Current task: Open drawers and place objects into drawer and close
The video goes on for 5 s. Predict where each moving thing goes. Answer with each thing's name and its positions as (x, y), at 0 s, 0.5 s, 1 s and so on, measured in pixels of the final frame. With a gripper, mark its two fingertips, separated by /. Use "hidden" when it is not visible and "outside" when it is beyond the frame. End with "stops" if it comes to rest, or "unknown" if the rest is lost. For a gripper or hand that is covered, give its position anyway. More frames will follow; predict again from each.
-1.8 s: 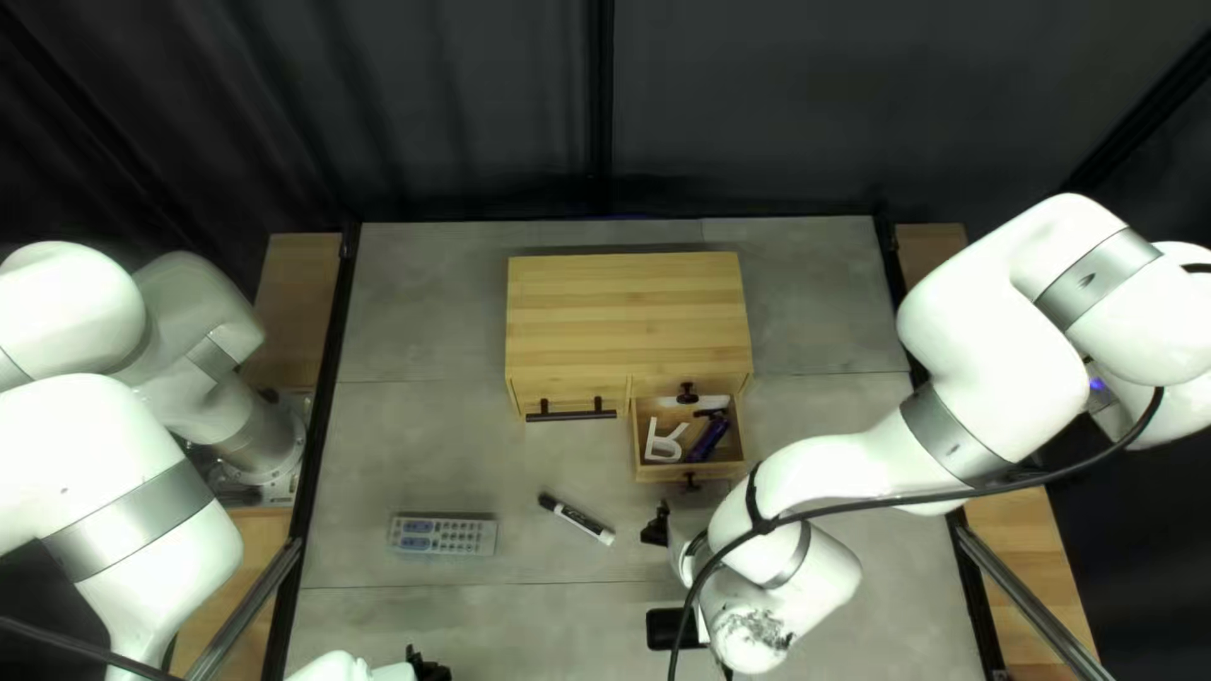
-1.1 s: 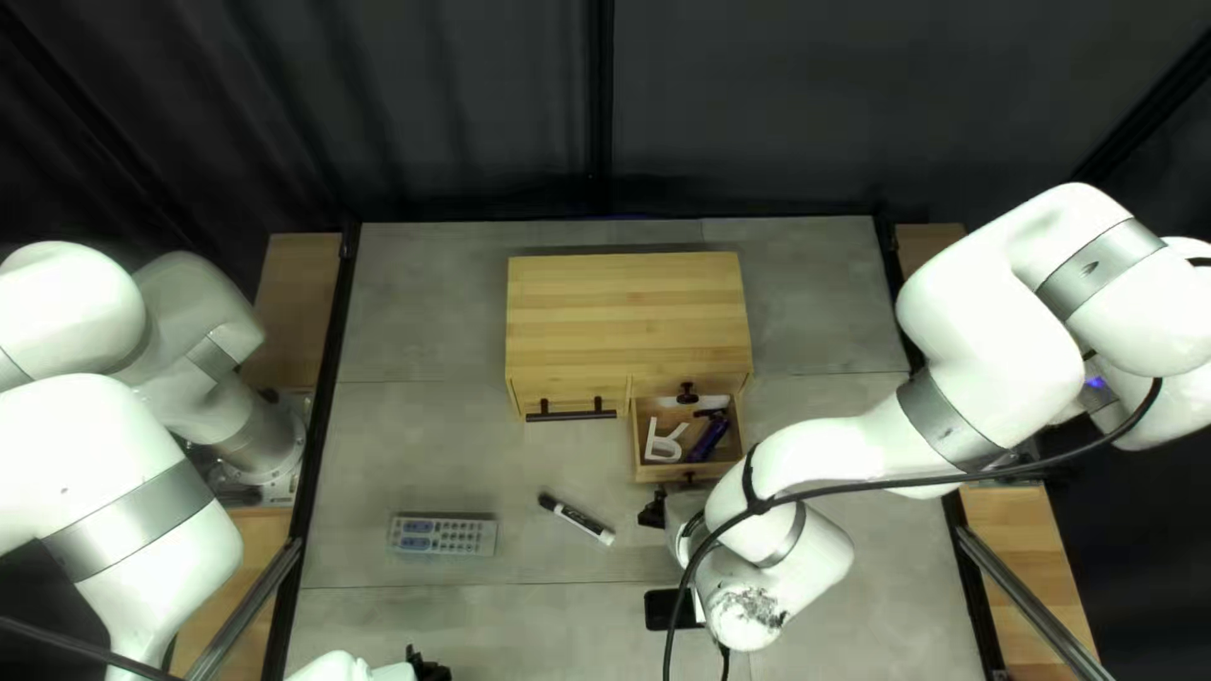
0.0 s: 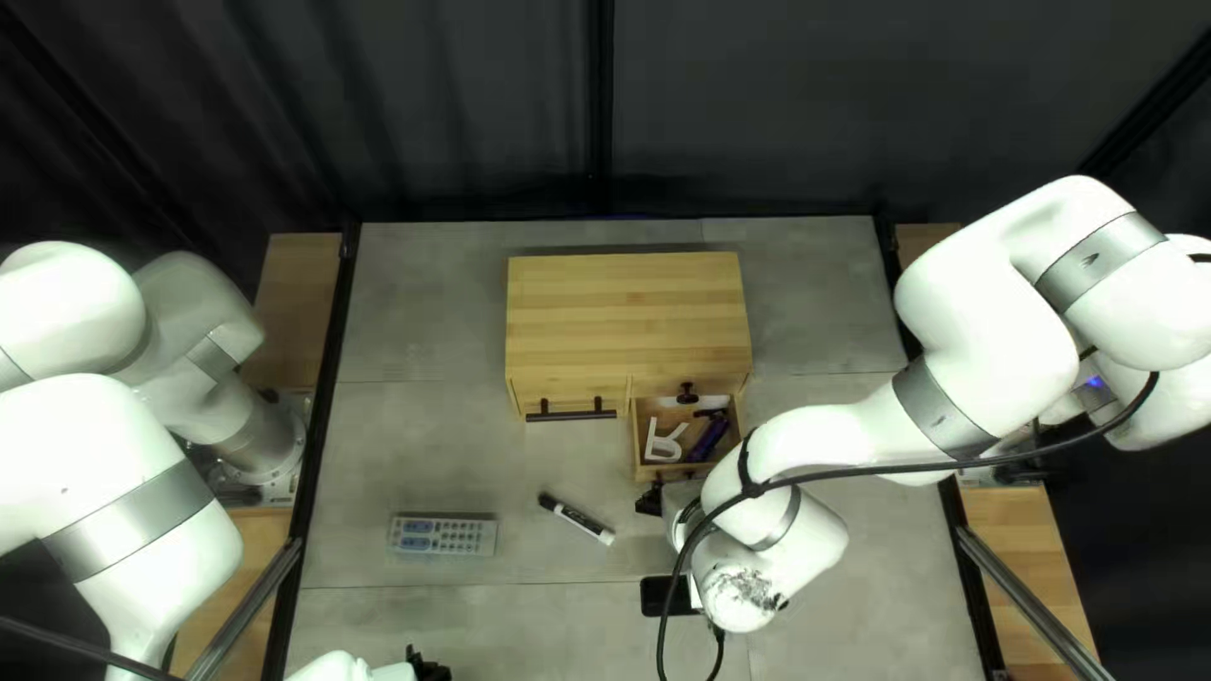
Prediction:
wooden drawer holding small tools: (687, 437) (687, 431) (687, 423) (687, 416) (687, 412) (687, 407) (687, 403) (687, 397) (687, 392) stops
right gripper: (658, 477)/(730, 475) (658, 469)/(730, 467) (658, 460)/(729, 458) (658, 452)/(729, 450) (658, 448)/(728, 446) (657, 444)/(727, 441) (657, 441)/(727, 437) (655, 435)/(725, 431) (657, 429)/(727, 426) stops

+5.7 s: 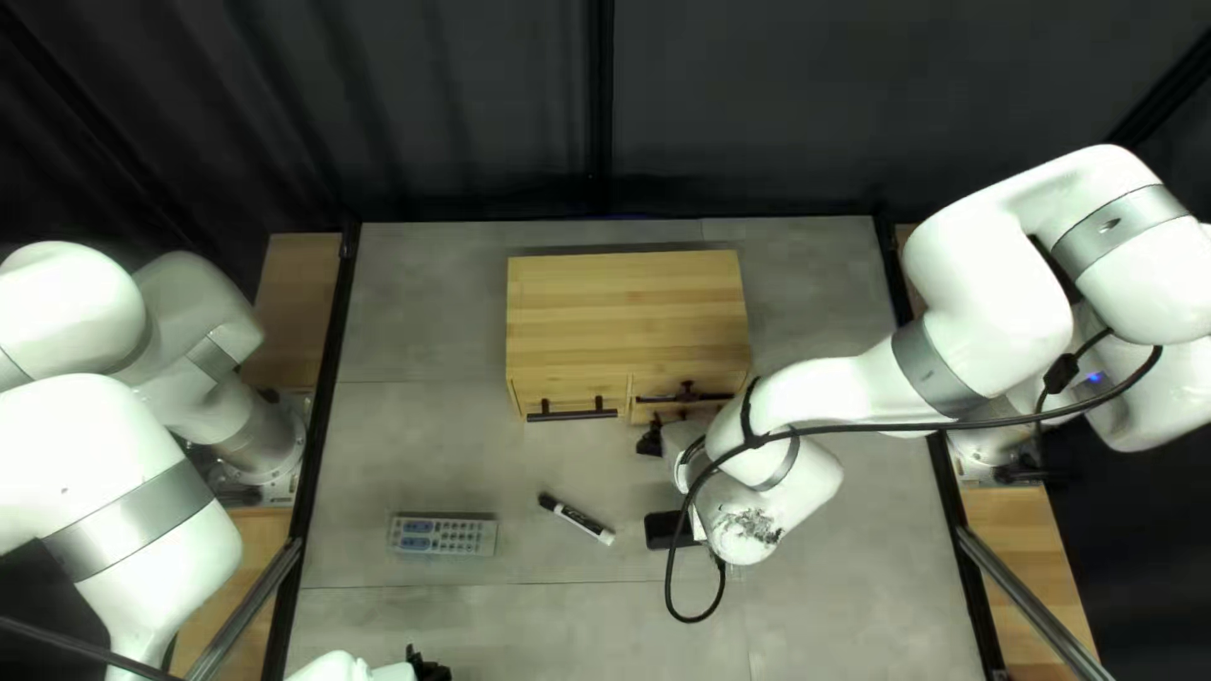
wooden drawer holding small tools: (685, 375) (685, 362) (685, 351) stops
right gripper: (655, 416)/(725, 411) (654, 411)/(724, 406) (653, 406)/(723, 401) (654, 417)/(725, 411) (656, 448)/(729, 442) (658, 479)/(733, 473) (665, 479)/(740, 472) (674, 465)/(747, 458) stops

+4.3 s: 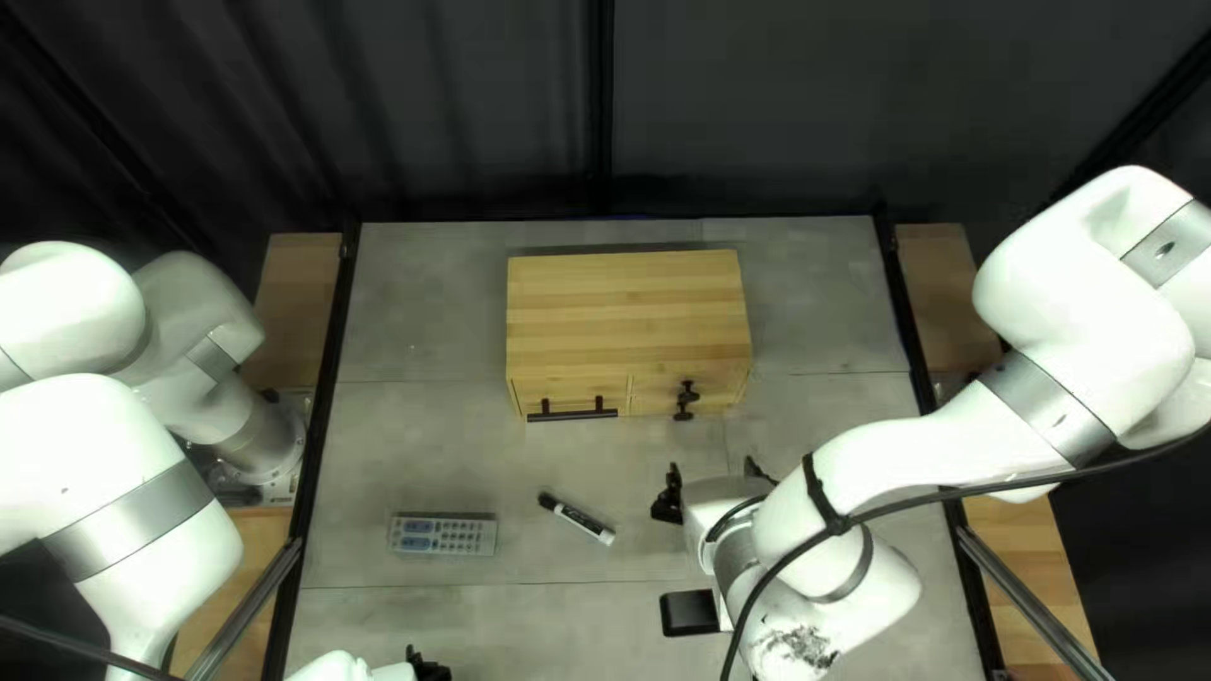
right gripper: (674, 465)/(747, 458) (674, 465)/(747, 458) (672, 458)/(746, 449) (661, 432)/(733, 425) (656, 423)/(728, 418) (652, 407)/(724, 405) (650, 400)/(722, 400) (652, 396)/(724, 396) (654, 395)/(725, 395) stops

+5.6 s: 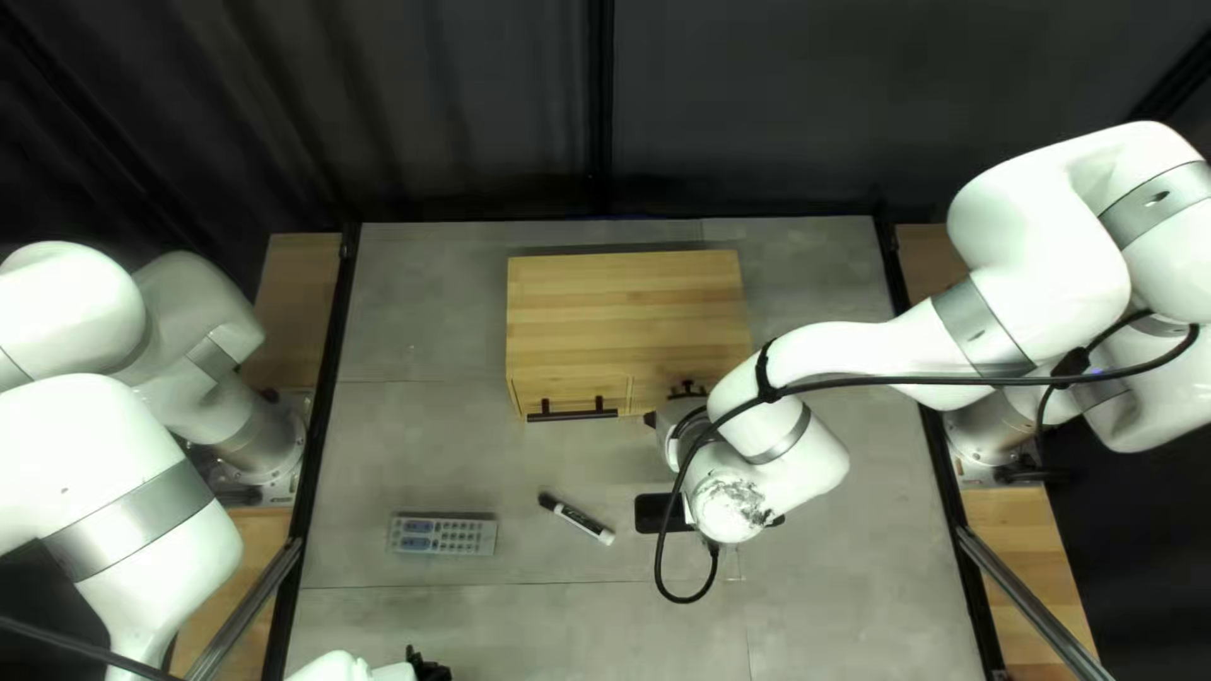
empty wooden drawer with black knob: (685, 329) (685, 329) (686, 333) (686, 338) (687, 344) (688, 351) (689, 356) (689, 361) (689, 366) (689, 372) (689, 377)
right gripper: (681, 393)/(694, 393) (681, 393)/(694, 393) (682, 396)/(695, 396) (683, 400)/(696, 400) (683, 405)/(696, 405) (683, 411)/(696, 411) (683, 417)/(696, 417) (683, 423)/(696, 423) (683, 429)/(696, 429) (682, 435)/(695, 435) (681, 442)/(695, 442)

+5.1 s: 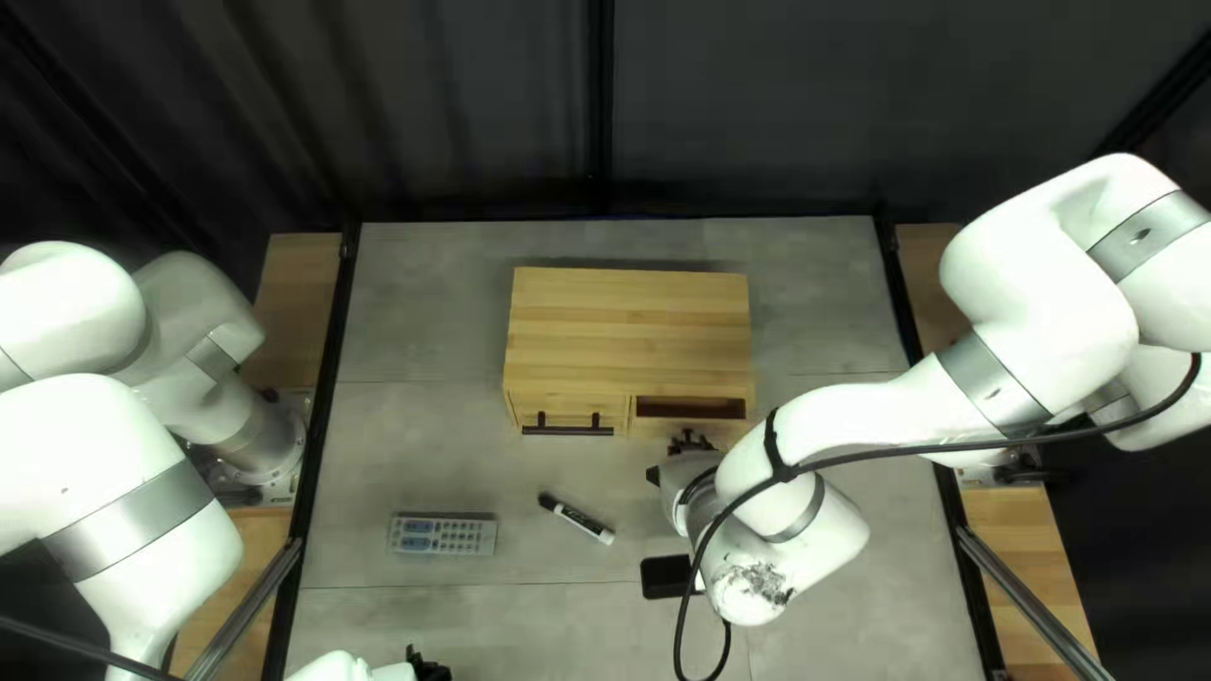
empty wooden drawer with black knob: (689, 378) (689, 384) (689, 391) (689, 401) (689, 410) (689, 418) stops
right gripper: (681, 443)/(694, 443) (681, 448)/(694, 448) (681, 455)/(694, 455) (681, 465)/(694, 465) (681, 474)/(694, 474) (679, 482)/(693, 482) (679, 490)/(693, 489) (677, 498)/(695, 495) (663, 508)/(707, 499) (650, 518)/(719, 504) (665, 522)/(734, 480)

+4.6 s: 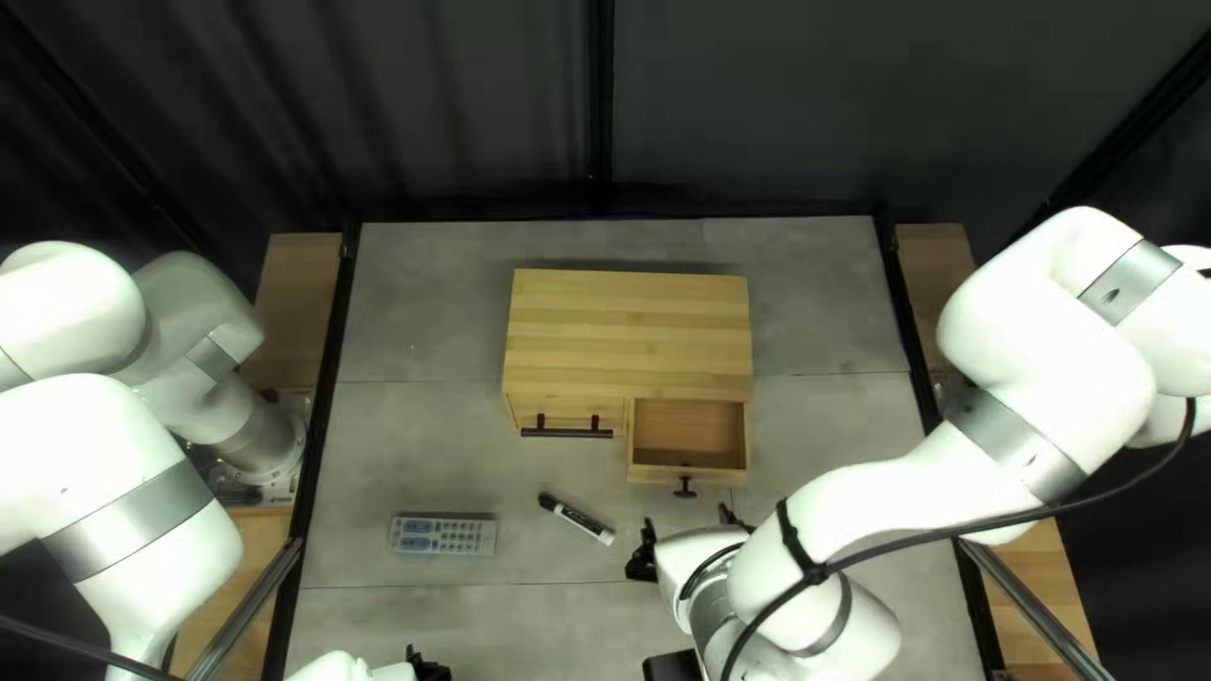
right gripper: (647, 520)/(721, 505) (669, 522)/(737, 474) (682, 540)/(721, 469) (687, 542)/(707, 466) (682, 526)/(695, 451) (675, 522)/(684, 450) (677, 524)/(683, 452) (677, 526)/(683, 454) (683, 533)/(695, 463) (707, 527)/(744, 461) (705, 474)/(744, 410)

